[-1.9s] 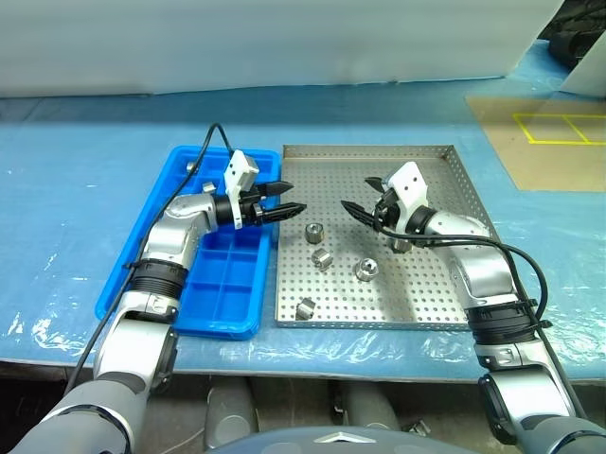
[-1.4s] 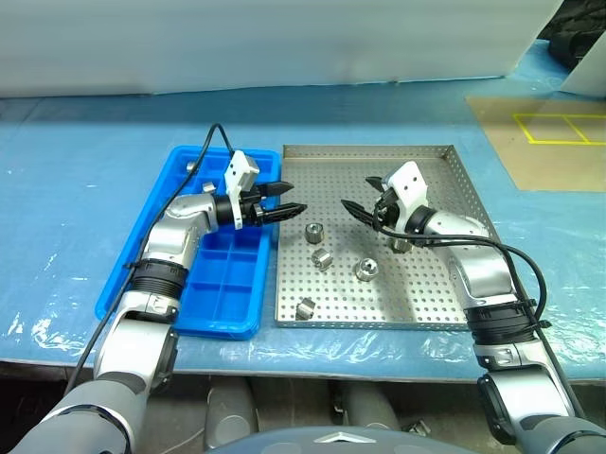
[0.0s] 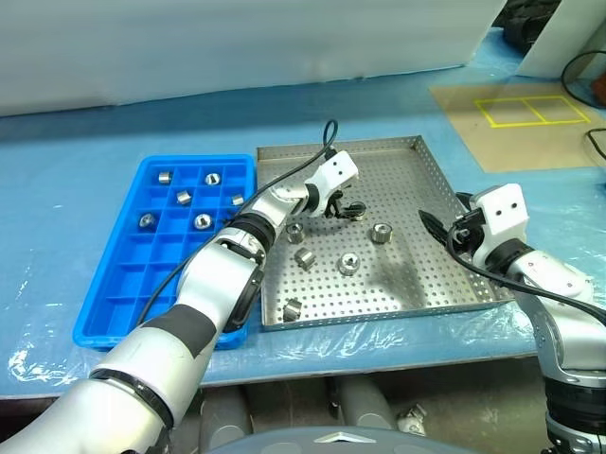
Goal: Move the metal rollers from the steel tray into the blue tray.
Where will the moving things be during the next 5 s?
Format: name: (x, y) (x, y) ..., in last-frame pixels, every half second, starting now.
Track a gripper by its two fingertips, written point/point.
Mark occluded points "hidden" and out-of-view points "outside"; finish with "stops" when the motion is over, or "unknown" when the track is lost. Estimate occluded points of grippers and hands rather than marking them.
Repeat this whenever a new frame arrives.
metal roller: (357, 211) (343, 207) (336, 206) (325, 180) (255, 173) (188, 197) (159, 231) (162, 245) (171, 246) (165, 252) (141, 269)
metal roller: (294, 233) hidden hidden (270, 236) (287, 235) (320, 235) (337, 236) (338, 235) (334, 234) (322, 233) (302, 233)
metal roller: (304, 258) (294, 259) (288, 260) (283, 261) (298, 259) (328, 261) (343, 263) (343, 262) (340, 261) (329, 259) (310, 258)
metal roller: (348, 264) (337, 261) (331, 260) (327, 259) (342, 262) (370, 273) (384, 279) (385, 278) (383, 276) (374, 272) (354, 265)
metal roller: (381, 233) (367, 229) (360, 227) (354, 225) (373, 230) hidden hidden hidden hidden (409, 246) (388, 236)
metal roller: (292, 310) (283, 312) (279, 314) (276, 316) (288, 314) (310, 312) (322, 311) (322, 310) (319, 308) (311, 307) (296, 307)
left gripper: (354, 192)/(366, 209) (345, 200)/(356, 224) (340, 200)/(349, 218) (332, 176)/(340, 187) (265, 165)/(273, 182) (197, 188)/(210, 203) (167, 222)/(182, 234) (181, 219)/(197, 232) (216, 174)/(235, 194) (265, 167)/(278, 191) (304, 201)/(312, 225)
right gripper: (455, 194)/(419, 210) (462, 200)/(423, 215) (458, 196)/(420, 211) (454, 191)/(416, 206) (390, 163)/(360, 181) (284, 175)/(271, 204) (237, 191)/(233, 225) (252, 192)/(247, 227) (279, 178)/(269, 211) (327, 165)/(309, 192) (402, 174)/(373, 195)

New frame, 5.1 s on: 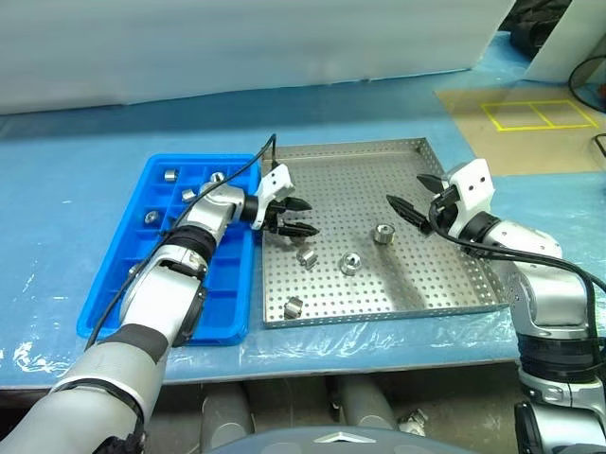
metal roller: (136, 272) hidden hidden hidden hidden hidden (165, 252) (182, 242) (174, 246) (173, 246) hidden
metal roller: (297, 233) (294, 232) (293, 232) (294, 230) (297, 223) (257, 203) (199, 219) (193, 220) (209, 219) (207, 225) hidden
metal roller: (307, 257) (303, 257) (302, 257) (304, 258) (304, 258) (310, 259) (331, 261) (345, 263) (337, 261) (337, 261) (325, 259)
metal roller: (350, 264) (347, 263) (346, 263) (347, 264) (348, 264) (355, 267) (376, 274) (386, 279) (382, 275) (381, 275) (369, 271)
metal roller: (294, 307) (290, 308) (290, 308) (292, 309) (292, 311) (296, 312) (313, 310) (323, 310) (316, 308) (316, 308) (307, 308)
left gripper: (312, 207)/(319, 232) (303, 214)/(306, 240) (300, 221)/(299, 245) (305, 221)/(305, 238) (306, 213)/(308, 230) (266, 191)/(269, 209) (205, 205)/(213, 223) (198, 210)/(207, 223) (212, 208)/(222, 222) (217, 201)/(231, 221) (270, 200)/(277, 223)
right gripper: (417, 176)/(386, 196) (420, 173)/(389, 192) (422, 178)/(390, 195) (425, 174)/(392, 191) (408, 171)/(377, 190) (344, 164)/(322, 190) (268, 173)/(260, 207) (250, 188)/(247, 223) (271, 186)/(264, 221) (276, 184)/(269, 217) (341, 178)/(323, 206)

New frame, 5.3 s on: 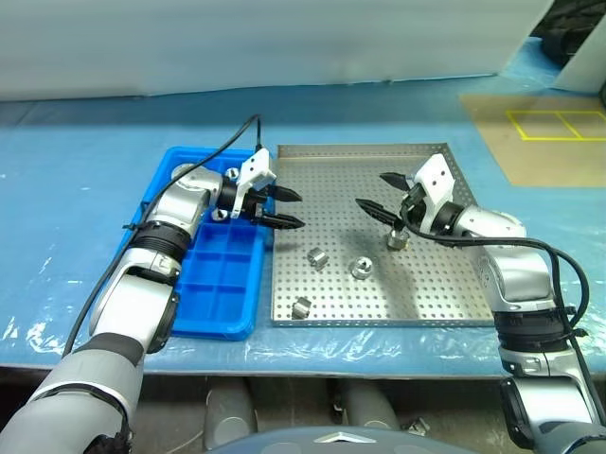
metal roller: hidden hidden hidden (141, 270) (140, 270) (140, 272) hidden (155, 259) (172, 250) (181, 244) (176, 246)
metal roller: hidden hidden hidden (176, 241) (175, 242) (174, 243) hidden (186, 236) (204, 229) (217, 224) hidden
metal roller: (317, 257) (313, 257) (312, 257) (312, 257) (312, 257) (313, 254) (301, 221) (254, 211) (199, 239) (180, 261) (181, 274)
metal roller: (362, 268) (356, 266) (355, 266) (354, 266) (354, 266) (353, 266) (353, 266) (362, 269) (380, 275) (386, 277) (381, 275)
metal roller: (301, 308) (297, 308) (297, 308) (297, 308) (296, 309) (295, 310) (295, 310) (301, 310) (316, 310) stops
left gripper: (302, 199)/(305, 224) (318, 217)/(312, 245) (323, 236)/(313, 266) (326, 249)/(315, 278) (324, 254)/(317, 274) (324, 254)/(318, 271) (314, 221)/(310, 239) (269, 205)/(268, 225) (213, 229)/(218, 249) (204, 239)/(212, 260) (234, 220)/(242, 247)
right gripper: (380, 175)/(355, 200) (391, 180)/(365, 203) (399, 183)/(370, 204) (399, 184)/(370, 206) (389, 197)/(364, 221) (380, 216)/(359, 243) (366, 218)/(348, 247) (317, 204)/(308, 237) (265, 212)/(268, 249) (256, 220)/(261, 257) (282, 215)/(282, 249)

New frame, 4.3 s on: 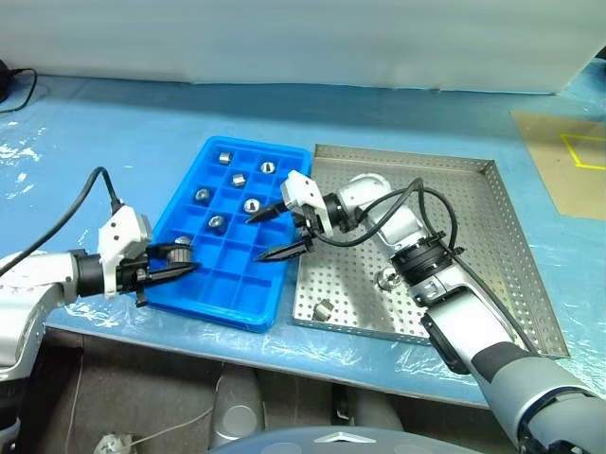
metal roller: (183, 243) (178, 245) (173, 247) hidden hidden hidden hidden (161, 253) (167, 251) stops
metal roller: (217, 224) hidden hidden hidden hidden hidden hidden (197, 230) (201, 228) stops
metal roller: (179, 256) (181, 269) (183, 281) (174, 294) (170, 298) (168, 300) (172, 298) (176, 295) (182, 291) (183, 289) (175, 295)
metal roller: (387, 278) (383, 276) (379, 273) (368, 270) (363, 268) (353, 261) (318, 240) (284, 219) (264, 222) (259, 235) (259, 236)
metal roller: hidden hidden hidden hidden hidden (391, 237) hidden hidden hidden hidden (403, 243)
metal roller: (323, 310) (319, 308) (316, 307) (306, 305) (302, 306) (300, 307) (304, 307) (307, 308) (312, 308) (312, 308) (306, 307)
left gripper: (192, 247)/(200, 266) (222, 228)/(230, 252) (252, 209)/(260, 239) (294, 208)/(302, 239) (306, 217)/(312, 248) (306, 222)/(310, 253) (263, 210)/(272, 239) (220, 198)/(233, 226) (201, 196)/(218, 223) (210, 199)/(227, 226) (262, 203)/(273, 231)
right gripper: (245, 222)/(253, 260) (272, 217)/(274, 252) (298, 211)/(295, 245) (339, 219)/(328, 250) (352, 238)/(339, 266) (352, 248)/(338, 274) (315, 228)/(306, 252) (278, 208)/(273, 231) (262, 206)/(259, 227) (269, 200)/(262, 225) (344, 186)/(328, 207)

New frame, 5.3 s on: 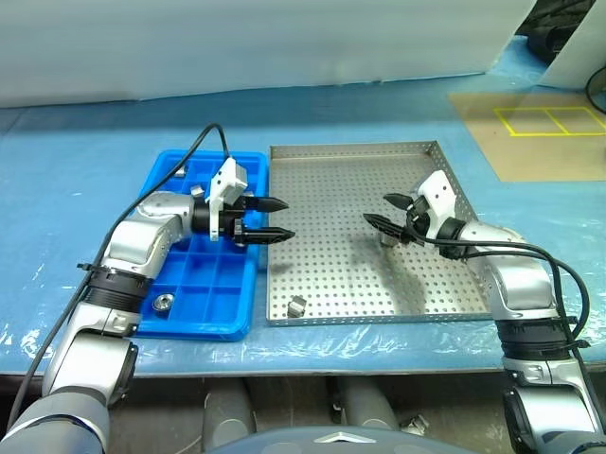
metal roller: hidden hidden hidden (150, 261) (175, 247) (181, 242) (163, 253) (153, 260) (157, 256) (161, 253) hidden
metal roller: hidden hidden hidden (186, 235) (208, 225) (214, 222) hidden hidden hidden hidden hidden
metal roller: (163, 304) (162, 305) (163, 305) (168, 301) (188, 286) (193, 282) (179, 291) hidden hidden hidden hidden
metal roller: hidden hidden hidden (246, 238) hidden hidden (254, 236) (248, 237) (251, 237) (256, 235) (261, 235)
metal roller: (389, 236) (389, 236) (382, 227) (296, 213) (234, 236) (228, 254) (219, 260) hidden hidden hidden (224, 256)
metal roller: (296, 306) (296, 307) (296, 307) (300, 309) (316, 309) (320, 309) (309, 309) (301, 307) (303, 307) stops
left gripper: (289, 205)/(295, 234) (290, 209)/(295, 237) (280, 209)/(286, 238) (212, 196)/(221, 226) (168, 213)/(185, 243) (178, 212)/(196, 243) (251, 218)/(259, 249) (274, 236)/(279, 268) (266, 256)/(270, 290) (257, 267)/(262, 302) (254, 263)/(260, 298)
right gripper: (383, 196)/(363, 215) (389, 221)/(369, 236) (375, 219)/(362, 230) (286, 203)/(280, 224) (219, 228)/(221, 251) (210, 221)/(210, 256) (300, 224)/(299, 263) (312, 249)/(317, 291) (290, 274)/(304, 318) (280, 286)/(299, 329) (295, 277)/(316, 318)

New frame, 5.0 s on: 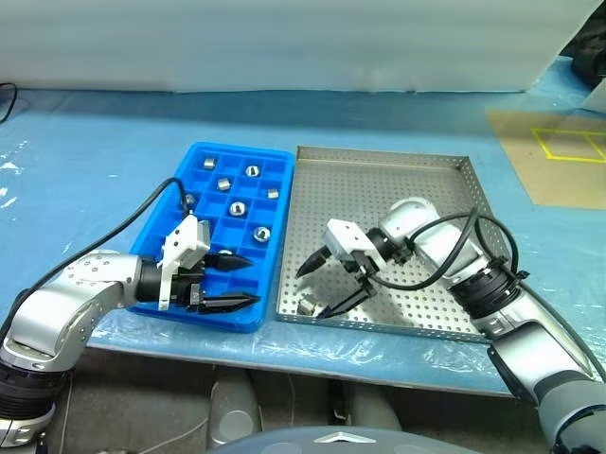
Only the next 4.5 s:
metal roller: hidden (167, 250) (165, 250) (167, 249) hidden (172, 246) (178, 244) (179, 243) (175, 245) hidden
metal roller: hidden hidden hidden hidden (179, 288) (184, 285) (191, 282) (193, 281) (187, 285) (180, 290)
metal roller: (307, 305) (306, 305) (304, 310) (302, 306) (297, 262) (246, 269) (244, 288) (247, 289) (242, 291) (236, 294)
left gripper: (254, 263)/(260, 298) (254, 261)/(261, 296) (254, 265)/(260, 300) (255, 265)/(261, 301) (255, 245)/(260, 280) (211, 226)/(220, 257) (204, 229)/(215, 260) (229, 202)/(244, 228) (253, 180)/(271, 199) (275, 164)/(292, 180)
right gripper: (295, 277)/(316, 318) (297, 281)/(316, 316) (291, 285)/(310, 320) (290, 295)/(300, 318) (289, 255)/(294, 272) (237, 261)/(243, 278) (223, 274)/(230, 299) (272, 199)/(268, 219) (342, 143)/(324, 155) (389, 124)/(365, 131)

